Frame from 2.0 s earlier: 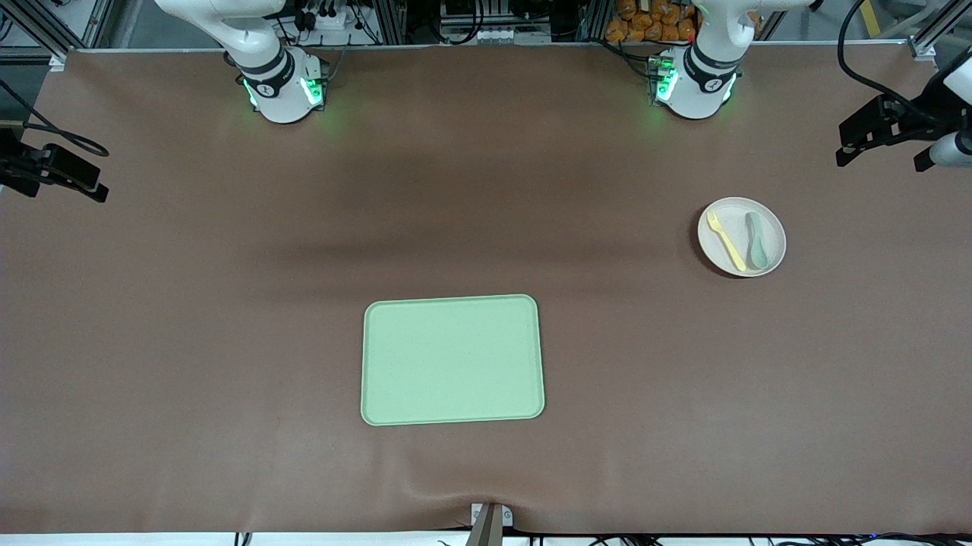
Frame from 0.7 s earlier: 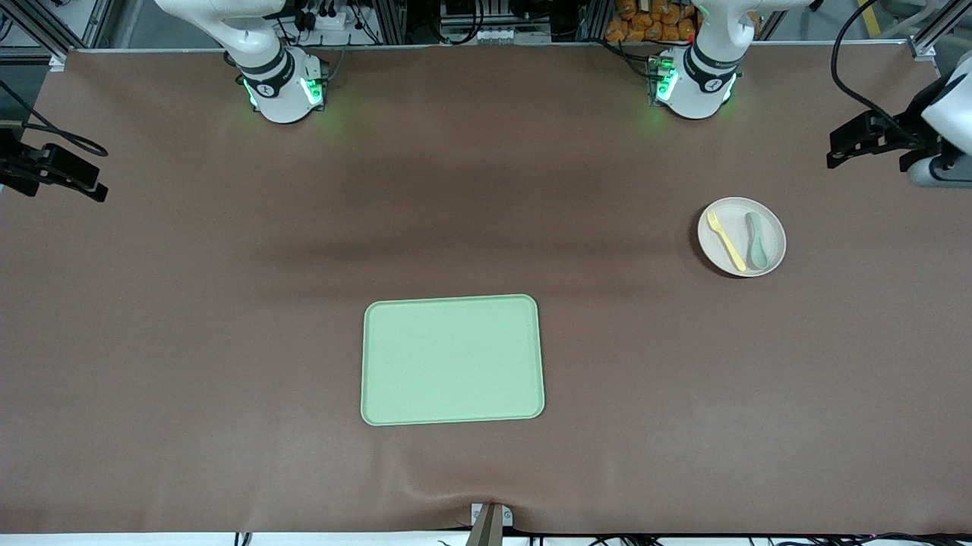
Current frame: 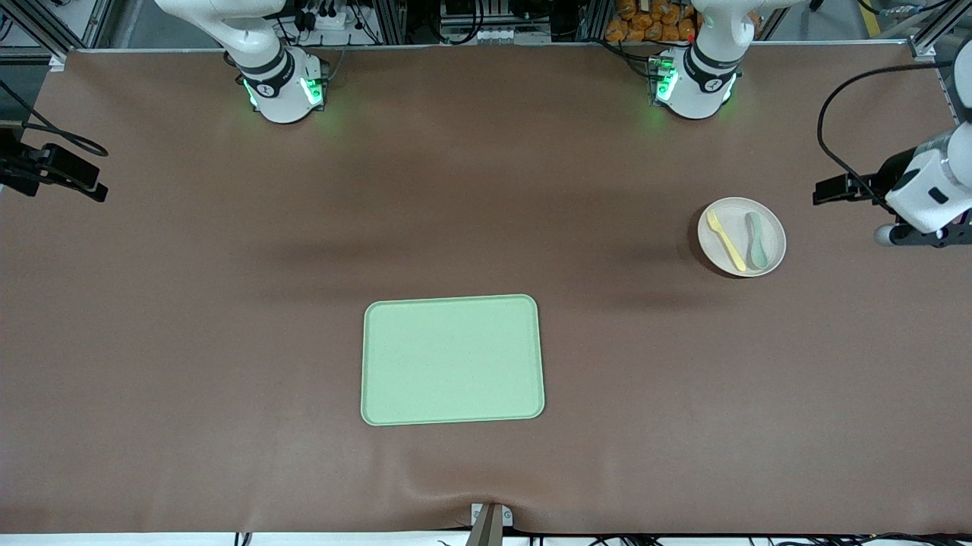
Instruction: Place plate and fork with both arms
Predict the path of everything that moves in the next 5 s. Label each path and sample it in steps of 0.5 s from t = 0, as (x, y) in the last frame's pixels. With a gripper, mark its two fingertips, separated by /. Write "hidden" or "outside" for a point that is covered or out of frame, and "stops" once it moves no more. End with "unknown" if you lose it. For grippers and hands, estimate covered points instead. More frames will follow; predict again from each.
round beige plate: (741, 237) (741, 237) (741, 237) (741, 237) (741, 237) (741, 237) (741, 242) (742, 262) (729, 284) (618, 311) (514, 328)
yellow fork: (726, 241) (726, 241) (726, 241) (726, 241) (726, 241) (726, 241) (728, 242) (728, 264) (709, 287) (600, 313) (500, 332)
green spoon: (756, 241) (756, 241) (756, 241) (757, 242) (757, 242) (758, 243) (758, 248) (760, 266) (750, 290) (638, 317) (533, 334)
robot's left gripper: (817, 200)/(871, 199) (786, 231)/(830, 230) (775, 250)/(812, 245) (775, 240)/(810, 237) (769, 237)/(804, 235) (768, 239)/(790, 238) (775, 245)/(780, 245) (787, 260)/(790, 260) (779, 284)/(782, 285) (664, 312)/(667, 313) (555, 327)/(557, 327)
robot's right gripper: (40, 191)/(103, 196) (40, 191)/(103, 196) (40, 191)/(103, 196) (39, 191)/(103, 196) (39, 191)/(103, 196) (39, 191)/(103, 196) (39, 191)/(102, 196) (40, 192)/(103, 197) (40, 196)/(103, 201) (68, 234)/(128, 238) (121, 279)/(177, 280)

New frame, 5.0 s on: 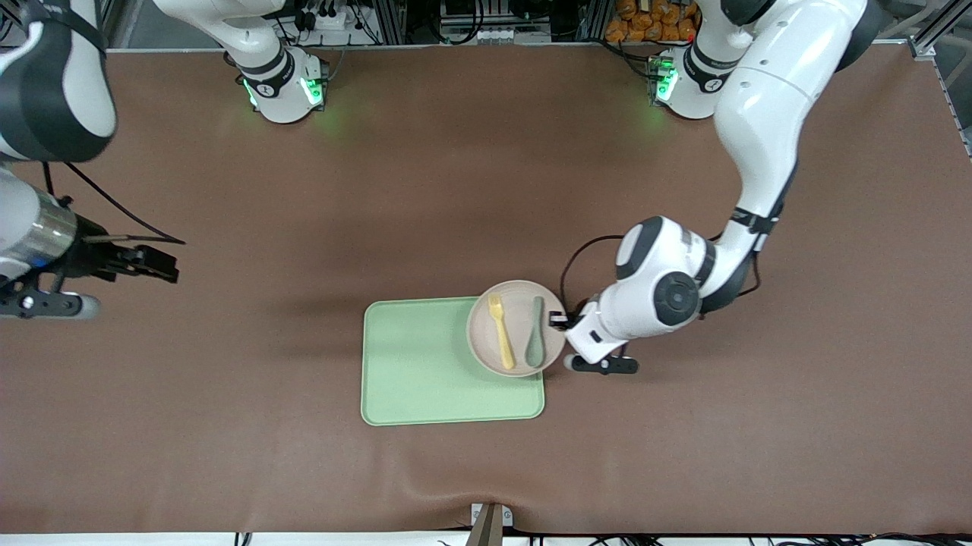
round beige plate: (516, 328) (488, 342) (484, 354) stops
yellow fork: (503, 332) (474, 345) (471, 358) stops
green spoon: (536, 334) (507, 345) (503, 353) stops
robot's left gripper: (560, 326)/(562, 326) (529, 336)/(531, 336) (523, 349)/(525, 349) (506, 357)/(534, 358) (564, 360)/(609, 358) (667, 321)/(718, 315) (727, 258)/(785, 255) (782, 213)/(843, 210) (837, 183)/(903, 183) (807, 174)/(875, 176) (801, 173)/(869, 175)
robot's right gripper: (117, 276)/(174, 277) (164, 316)/(217, 317) (220, 332)/(269, 336) (241, 332)/(289, 336) (345, 357)/(391, 350) (411, 373)/(450, 354) (439, 376)/(468, 360) (446, 373)/(470, 360) (449, 370)/(470, 358) (456, 365)/(474, 355) (457, 365)/(472, 357)

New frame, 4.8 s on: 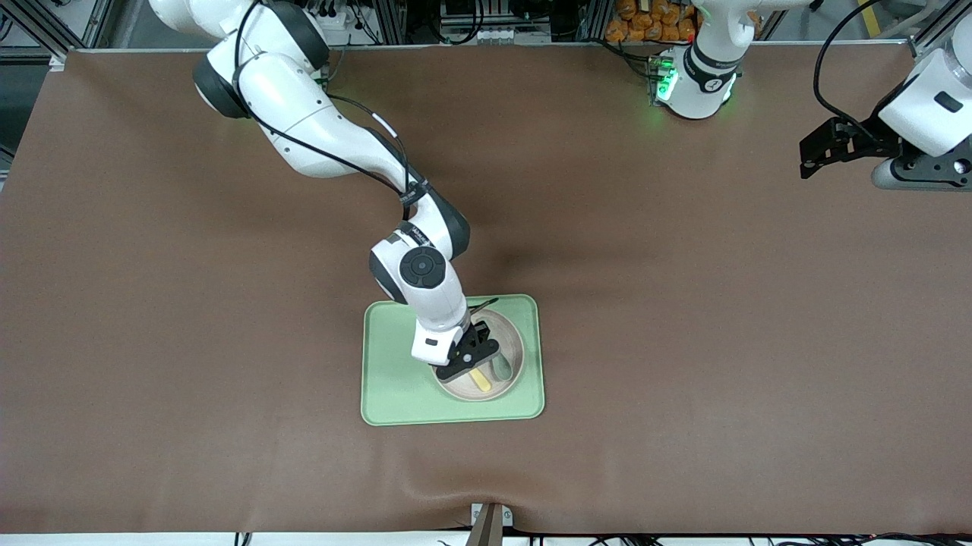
yellow fork: (465, 359) (467, 361) (460, 364) (436, 369) (412, 374) (402, 371) stops
robot's right gripper: (457, 365)/(472, 357) (456, 365)/(473, 356) (464, 364)/(470, 361) (459, 369)/(465, 366) (414, 381)/(421, 379) (395, 368)/(402, 366) (400, 368)/(408, 367) (370, 369)/(405, 364) (280, 367)/(328, 369) (200, 316)/(254, 318) (109, 251)/(170, 257)

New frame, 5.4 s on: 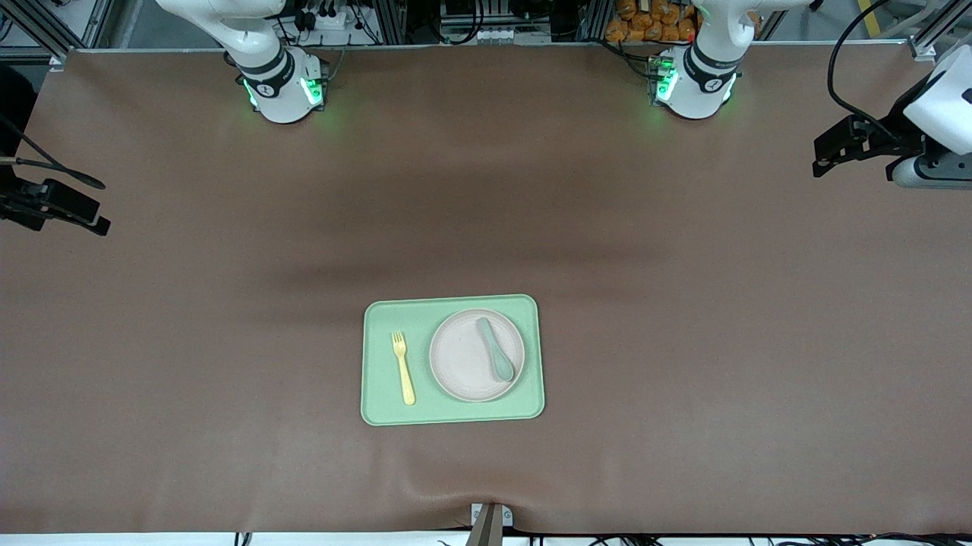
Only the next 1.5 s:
robot's right gripper: (46, 225)/(106, 230) (81, 204)/(139, 208) (44, 200)/(107, 206) (50, 196)/(114, 201)

